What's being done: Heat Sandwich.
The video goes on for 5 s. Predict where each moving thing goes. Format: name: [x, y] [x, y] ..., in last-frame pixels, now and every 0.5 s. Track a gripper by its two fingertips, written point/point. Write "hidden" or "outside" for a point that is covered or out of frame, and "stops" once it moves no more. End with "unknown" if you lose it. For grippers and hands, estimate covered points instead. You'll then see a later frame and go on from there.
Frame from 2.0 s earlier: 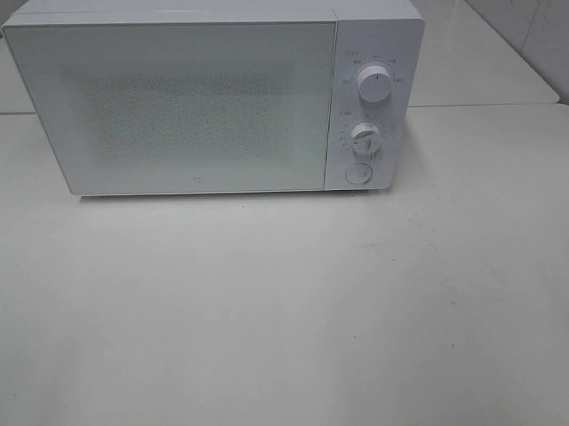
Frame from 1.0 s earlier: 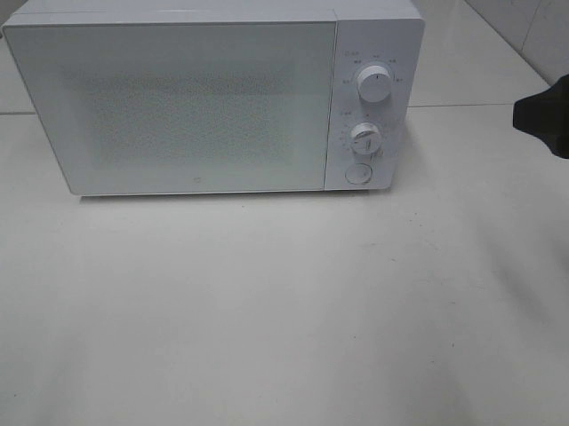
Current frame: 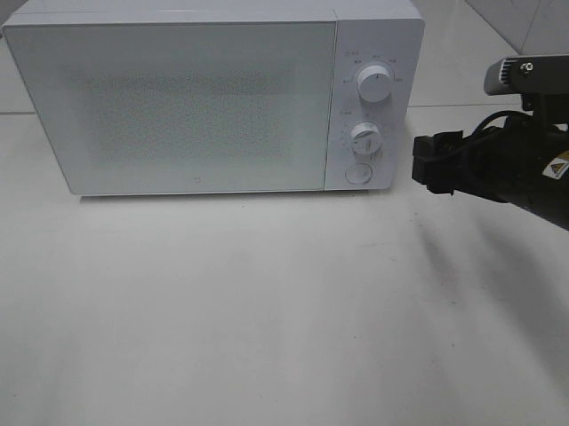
black robot gripper: [414, 153]/[414, 163] [366, 190]/[370, 195] [342, 211]/[347, 215] [354, 200]/[358, 204] [380, 186]/[384, 191] [388, 192]/[390, 199] [373, 195]/[374, 201] [362, 191]/[362, 197] [357, 183]/[358, 189] [360, 179]/[361, 185] [358, 175]/[359, 180]

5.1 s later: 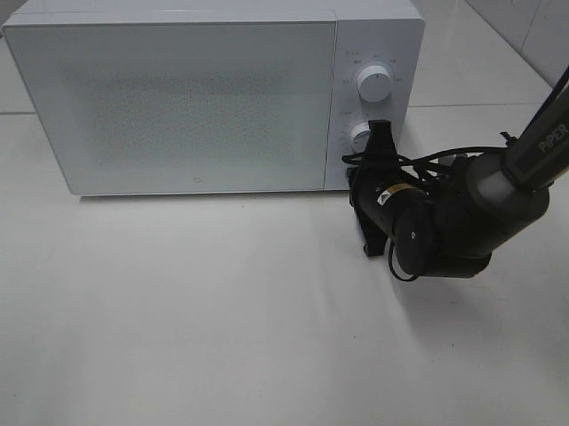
white microwave door: [184, 108] [184, 108] [165, 144] [127, 184] [103, 201] stops
black robot gripper: [357, 174]/[358, 179] [357, 171]/[358, 176] [356, 170]/[357, 175] [356, 170]/[357, 175] [356, 170]/[357, 175] [357, 169]/[357, 174] [359, 169]/[360, 175] [363, 189]/[366, 194] [354, 207]/[359, 212] [341, 214]/[347, 219] [354, 210]/[361, 216]

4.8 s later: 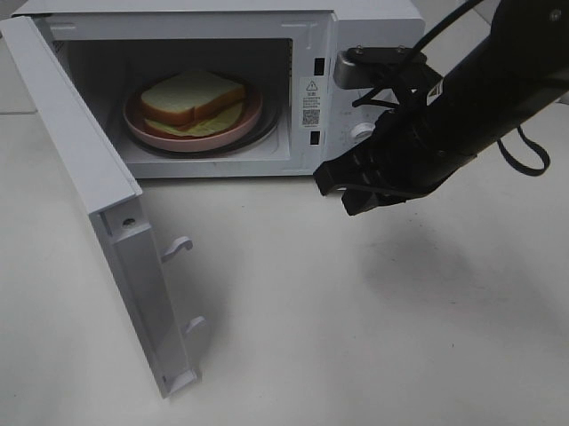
black robot gripper: [346, 209]/[352, 214] [366, 212]/[373, 220] [380, 211]/[388, 224] [369, 195]/[377, 218] [358, 180]/[365, 212] [330, 166]/[335, 202] [289, 153]/[290, 190] [249, 140]/[246, 178] [227, 139]/[223, 176] [222, 139]/[219, 173] [234, 141]/[233, 160]

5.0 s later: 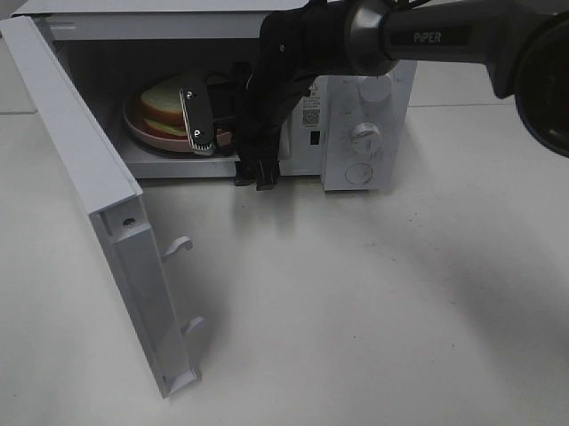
pink plate with sandwich: [193, 113] [199, 115] [206, 121] [213, 127] [209, 129] [205, 131] [207, 133] [235, 135] [281, 152] [337, 177] [398, 209]
black robot gripper: [234, 141]/[233, 160] [234, 147]/[232, 156] [237, 152]/[234, 162] [240, 158]/[236, 168] [244, 162]/[241, 172] [249, 166]/[246, 175] [258, 170]/[256, 180] [288, 179]/[285, 189] [331, 208]/[334, 222] [384, 245]/[392, 262] [442, 288]/[451, 306]

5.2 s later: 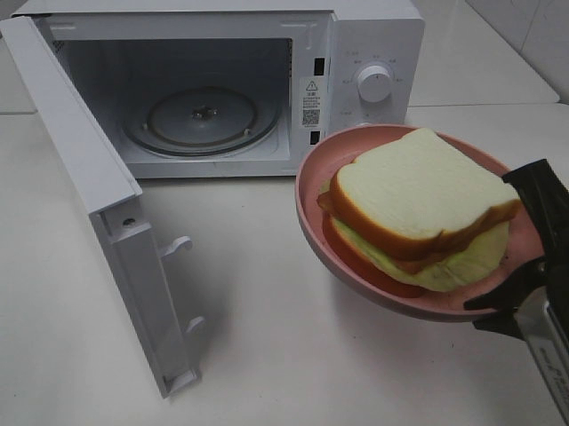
pink plate with sandwich: [421, 222] [477, 217] [547, 192] [565, 174] hidden hidden hidden hidden hidden [567, 252] [567, 262]
black robot gripper: [464, 305]/[473, 324] [512, 304]/[521, 324] [560, 272]/[563, 293] outside outside [567, 240]/[567, 253] [567, 238]/[567, 250] [567, 241]/[567, 254] [563, 247]/[562, 260] [545, 255]/[542, 269] [525, 265]/[517, 279]

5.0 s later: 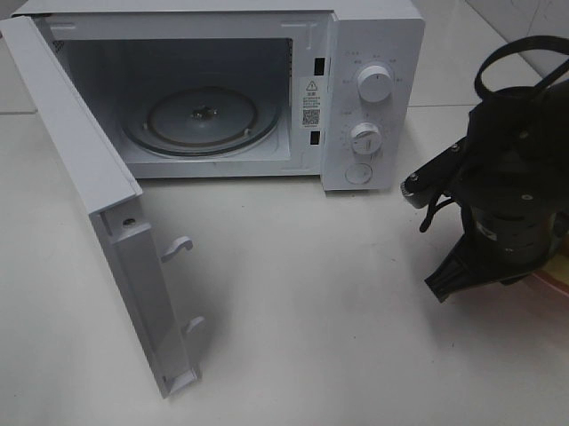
pink plate with sandwich: [567, 262] [562, 271] [551, 279] stops
black robot gripper: [525, 265]/[517, 279] [500, 284]/[492, 298] [495, 294]/[480, 311] [503, 286]/[478, 310] [511, 272]/[485, 297] [516, 264]/[489, 289] outside outside outside outside outside

